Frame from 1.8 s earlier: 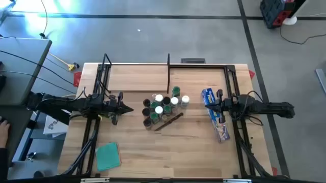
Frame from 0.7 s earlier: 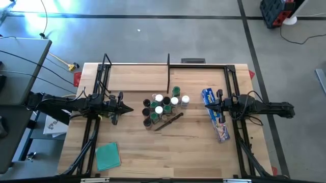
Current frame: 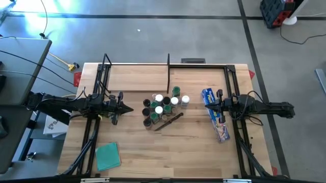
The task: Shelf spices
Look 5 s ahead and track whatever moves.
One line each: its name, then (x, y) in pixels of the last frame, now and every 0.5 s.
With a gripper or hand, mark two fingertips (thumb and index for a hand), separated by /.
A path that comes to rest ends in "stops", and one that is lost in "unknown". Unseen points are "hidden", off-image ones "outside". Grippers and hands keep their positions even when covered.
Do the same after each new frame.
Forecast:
black-lidded green herb jar: (147, 105) (147, 105) (147, 105) (147, 105) (147, 105) (147, 105) (147, 105) (147, 105) (144, 106) (139, 107) (139, 105)
robot's left gripper: (134, 110)/(134, 110) (134, 110)/(134, 110) (132, 105)/(132, 105) (123, 100)/(123, 101) (138, 98)/(138, 100) (140, 97)/(142, 103) (141, 93)/(145, 99) (145, 94)/(149, 102) (146, 99)/(149, 107) (135, 94)/(139, 103) (130, 95)/(138, 99)

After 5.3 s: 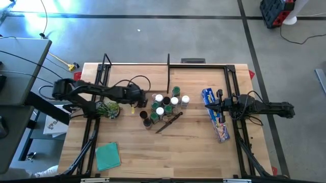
black-lidded green herb jar: (144, 104) (143, 104) (140, 102) (129, 93) (138, 95) (143, 109) (148, 106) (152, 106) (154, 108) stops
robot's left gripper: (135, 97)/(143, 100) (131, 99)/(138, 103) (130, 104)/(135, 108) (124, 90)/(128, 95) (140, 94)/(142, 102) (146, 105)/(146, 113) (149, 98)/(149, 104) (155, 97)/(152, 98) (155, 105)/(152, 105) stops
robot's right gripper: (204, 106)/(204, 106) (204, 106)/(204, 106) (204, 106)/(204, 106) (204, 106)/(204, 106) (205, 102)/(205, 102) (216, 97)/(216, 97) (205, 88)/(205, 88) (177, 92)/(177, 92) (159, 110)/(160, 104) (150, 117)/(152, 111) (150, 117)/(152, 113)

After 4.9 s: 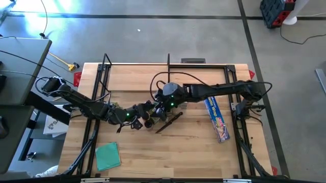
black-lidded green herb jar: (154, 110) (156, 108) (157, 102) (155, 98) (155, 97) (155, 96) (155, 95) (151, 102) (152, 101) (149, 92) hidden
robot's left gripper: (155, 105)/(153, 106) (151, 102)/(150, 106) (130, 84)/(135, 95) (140, 95)/(142, 105) (144, 93)/(148, 103) (145, 94)/(148, 103) (145, 93)/(150, 102) (148, 97)/(151, 108) (148, 97)/(151, 106) (147, 95)/(149, 103) (140, 73)/(143, 81)
robot's right gripper: (150, 117)/(152, 112) (151, 118)/(152, 114) (161, 103)/(162, 98) (157, 95)/(157, 93) (156, 95)/(155, 93) (156, 93)/(156, 91) (155, 94)/(155, 92) (150, 101)/(151, 98) (152, 102)/(152, 99) (151, 103)/(153, 98) (164, 114)/(167, 104)

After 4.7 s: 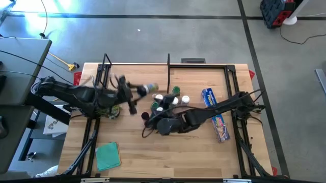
black-lidded green herb jar: (148, 89) hidden hidden hidden hidden (137, 80) (137, 81) (137, 78) (137, 75) (138, 74) (140, 77)
human hand: outside outside outside (104, 181)/(99, 175) outside (113, 180)/(109, 181) (111, 179)/(107, 181) outside outside outside outside
robot's left gripper: (142, 85)/(145, 93) (144, 71)/(145, 79) (144, 80)/(140, 85) (137, 80)/(133, 85) (139, 82)/(136, 87) (137, 76)/(136, 82) (136, 75)/(136, 82) (132, 68)/(132, 76) (127, 60)/(130, 67) (129, 65)/(130, 66) (138, 71)/(138, 71)
robot's right gripper: (152, 108)/(155, 99) (173, 119)/(175, 110) (178, 130)/(179, 121) (171, 129)/(172, 120) stops

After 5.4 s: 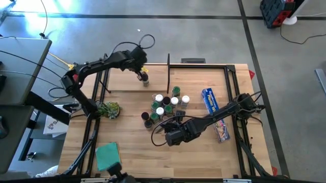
black-lidded green herb jar: (145, 79) (146, 80) (148, 78) (154, 79) (158, 80) stops
robot's left gripper: (138, 66)/(138, 66) (136, 81)/(136, 81) (144, 80)/(144, 80) (153, 77)/(153, 77) (153, 75)/(153, 75) (146, 88)/(146, 88) (141, 102)/(141, 103) (142, 94)/(142, 102) (142, 93)/(142, 101) (142, 94)/(141, 102) (144, 92)/(144, 100)
robot's right gripper: (170, 129)/(172, 120) (178, 124)/(180, 114) (178, 121)/(180, 112) (179, 121)/(181, 112) (181, 120)/(183, 111) (170, 112)/(172, 102) (162, 104)/(166, 96) (163, 103)/(167, 96) (163, 103)/(167, 96) (165, 102)/(168, 96) (158, 79)/(162, 72)

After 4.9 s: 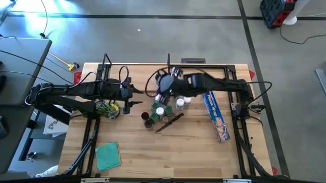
black-lidded purple spice jar: hidden (159, 83) (155, 104) (152, 116) (150, 127) (151, 130) (149, 120) (147, 99) (146, 97) (145, 97) (147, 86)
robot's left gripper: (143, 92)/(143, 101) (146, 89)/(146, 98) (147, 100)/(143, 110) (151, 119)/(143, 127) (156, 130)/(147, 137) (155, 132)/(150, 136) (152, 124)/(149, 128) (147, 93)/(148, 98) (147, 94)/(148, 99) (147, 94)/(148, 100) (144, 91)/(145, 99)
robot's right gripper: (158, 85)/(162, 78) (155, 85)/(157, 77) (156, 113)/(153, 105) (153, 130)/(148, 123) (153, 134)/(148, 128) (154, 137)/(148, 130) (150, 132)/(146, 120) (151, 105)/(155, 93) (147, 102)/(149, 90) (145, 101)/(147, 91) (147, 96)/(147, 88)

